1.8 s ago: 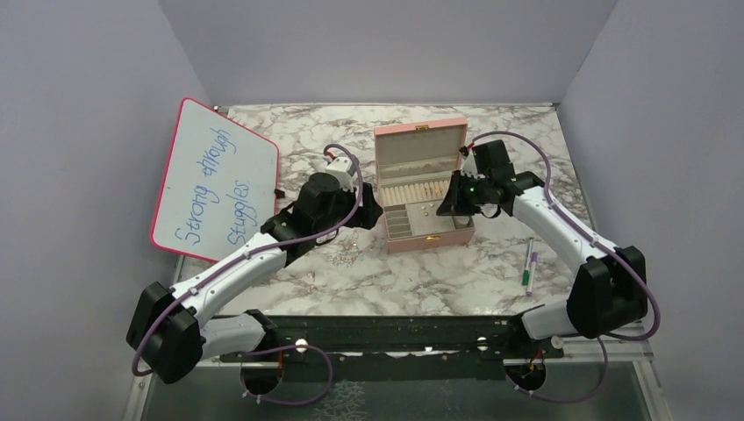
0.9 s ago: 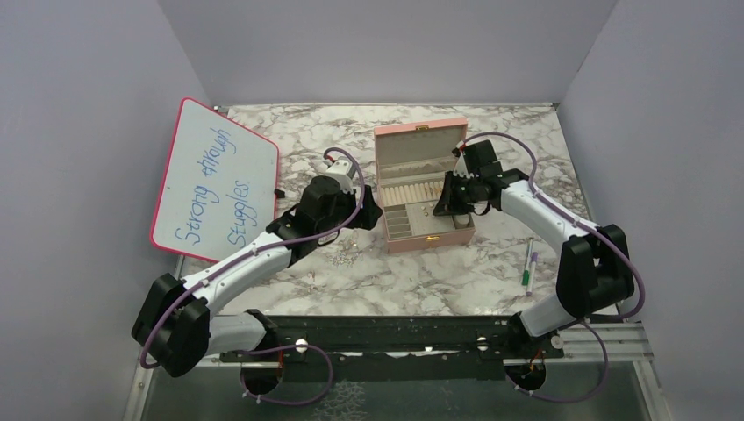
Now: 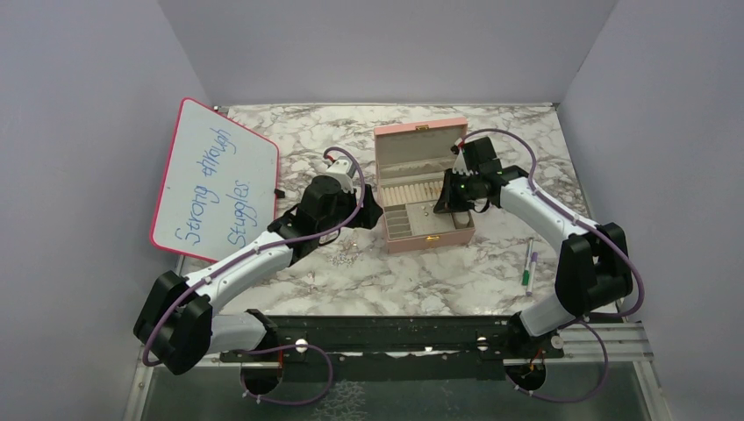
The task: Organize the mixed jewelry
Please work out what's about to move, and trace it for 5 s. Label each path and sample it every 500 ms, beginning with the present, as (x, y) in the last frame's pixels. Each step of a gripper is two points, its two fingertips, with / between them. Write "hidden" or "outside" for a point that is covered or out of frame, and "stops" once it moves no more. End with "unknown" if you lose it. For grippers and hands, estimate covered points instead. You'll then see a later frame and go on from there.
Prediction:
robot's left gripper: (357, 205)/(381, 209) (357, 204)/(381, 208) (358, 205)/(381, 209) (357, 205)/(381, 209) (357, 205)/(381, 209) (357, 204)/(380, 208) (350, 212)/(374, 214) (323, 243)/(352, 238) (308, 261)/(327, 254) (306, 272)/(316, 269) (308, 272)/(319, 269)
robot's right gripper: (436, 210)/(438, 210) (434, 212)/(436, 212) (434, 213)/(436, 213) (436, 214)/(437, 214) (432, 213)/(436, 213) (429, 213)/(438, 213) (433, 195)/(445, 196) (444, 215)/(458, 217) (447, 224)/(458, 225) (440, 228)/(448, 229) (439, 227)/(447, 228)

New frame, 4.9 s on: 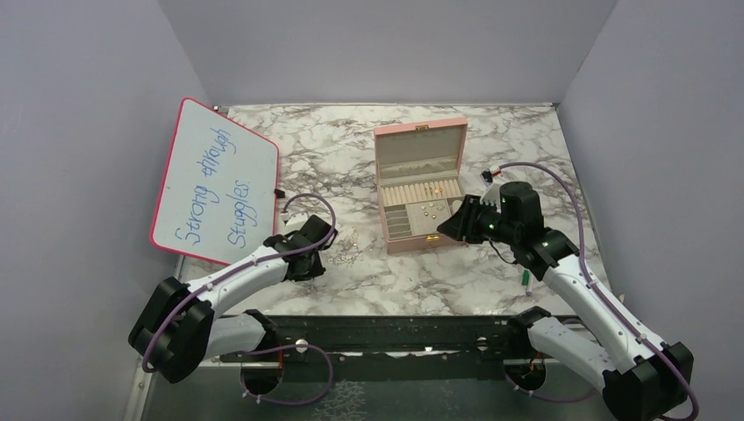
small gold earring: (313, 278) (313, 278) (313, 278) (313, 278) (315, 277) (316, 277) (318, 275) (320, 274) (323, 270) (328, 259) (373, 192)
robot's left gripper: (309, 273)/(316, 271) (312, 267)/(319, 265) (312, 269)/(319, 267) (313, 270)/(318, 269) (322, 269)/(322, 269) (319, 270)/(326, 268) (315, 263)/(324, 261) (315, 263)/(320, 261) (316, 263)/(316, 263) (322, 245)/(322, 245) (357, 203)/(357, 203)
robot's right gripper: (439, 227)/(447, 228) (439, 228)/(447, 228) (440, 228)/(447, 228) (440, 228)/(447, 229) (440, 228)/(447, 228) (440, 228)/(447, 228) (440, 228)/(447, 228) (440, 228)/(447, 228) (441, 228)/(447, 228) (440, 227)/(447, 228) (419, 212)/(426, 209)

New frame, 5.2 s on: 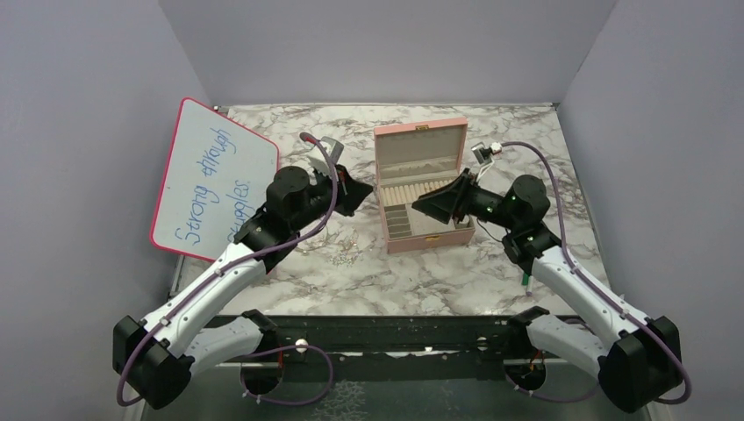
small gold earring: (373, 192) (396, 174) (400, 176) (400, 178) (401, 180) (403, 195) (412, 209) (420, 222) (418, 219) (417, 215) (416, 213)
robot's left gripper: (372, 186)/(372, 186) (394, 168)/(394, 168) (399, 170)/(399, 170) (400, 170)/(400, 170) (397, 165)/(401, 171) (362, 161)/(380, 174) (340, 188)/(364, 196) (340, 200)/(365, 207) (341, 206)/(367, 212) stops
robot's right gripper: (414, 203)/(419, 198) (406, 182)/(404, 175) (399, 174)/(396, 170) (402, 174)/(401, 174) (403, 172)/(403, 172) (406, 186)/(406, 186) (419, 206)/(419, 206) (422, 217)/(422, 217) (420, 210)/(420, 210) stops

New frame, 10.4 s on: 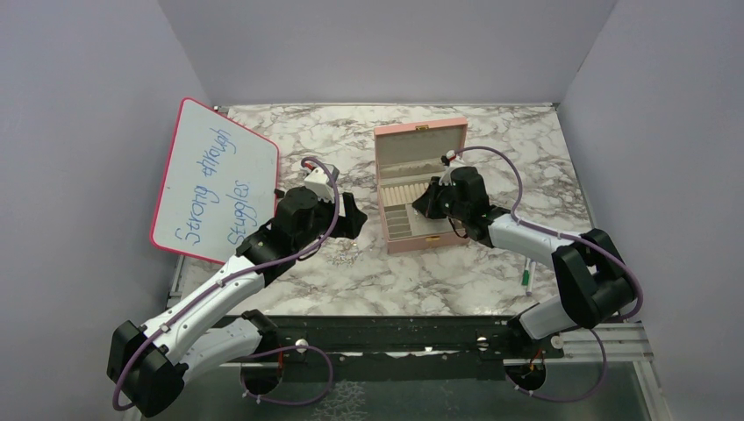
robot's left gripper: (341, 209)/(366, 215) (341, 209)/(366, 215) (341, 209)/(366, 215) (341, 209)/(366, 215) (341, 209)/(366, 215) (341, 209)/(366, 215) (341, 210)/(366, 215) (370, 208)/(391, 210) (404, 215)/(410, 214) (405, 212)/(412, 212) (406, 207)/(409, 207)

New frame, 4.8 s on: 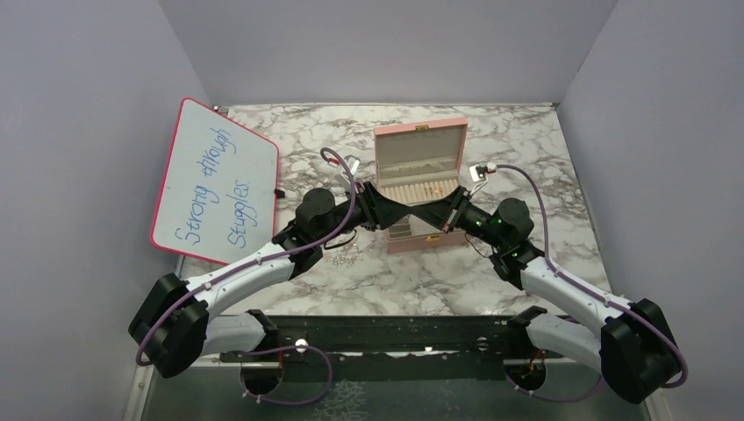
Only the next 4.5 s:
robot's left gripper: (404, 207)/(411, 208) (407, 208)/(409, 208) (408, 208)/(410, 209) (409, 209)/(409, 209) (408, 209)/(410, 210) (408, 210)/(408, 210) (405, 208)/(405, 208) (403, 207)/(403, 207) (403, 202)/(403, 202) (399, 196)/(399, 196)

